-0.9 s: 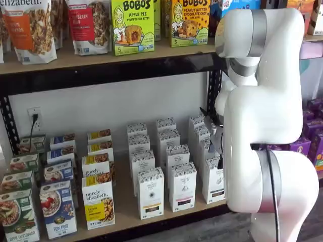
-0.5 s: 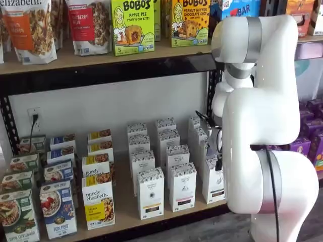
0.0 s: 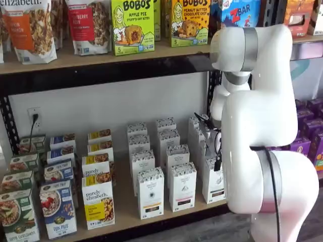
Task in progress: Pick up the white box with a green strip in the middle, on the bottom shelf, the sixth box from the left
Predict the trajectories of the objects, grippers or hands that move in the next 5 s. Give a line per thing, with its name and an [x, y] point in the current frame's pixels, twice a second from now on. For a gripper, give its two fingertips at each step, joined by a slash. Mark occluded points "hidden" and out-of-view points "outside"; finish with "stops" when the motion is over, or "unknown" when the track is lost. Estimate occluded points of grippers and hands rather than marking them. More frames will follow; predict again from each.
white box with green strip: [215, 179] [215, 179] [215, 179] [215, 179] [215, 179] [215, 180] [215, 180] [215, 181] [215, 181] [213, 177] [214, 171]
robot gripper: [217, 171]/[232, 167] [216, 172]/[231, 169] [217, 176]/[232, 172] [217, 178]/[232, 174] [217, 178]/[228, 173] [217, 177]/[223, 171] [216, 177]/[221, 170] [216, 177]/[220, 170] [216, 177]/[220, 170] [217, 172]/[221, 166] [217, 166]/[221, 159]

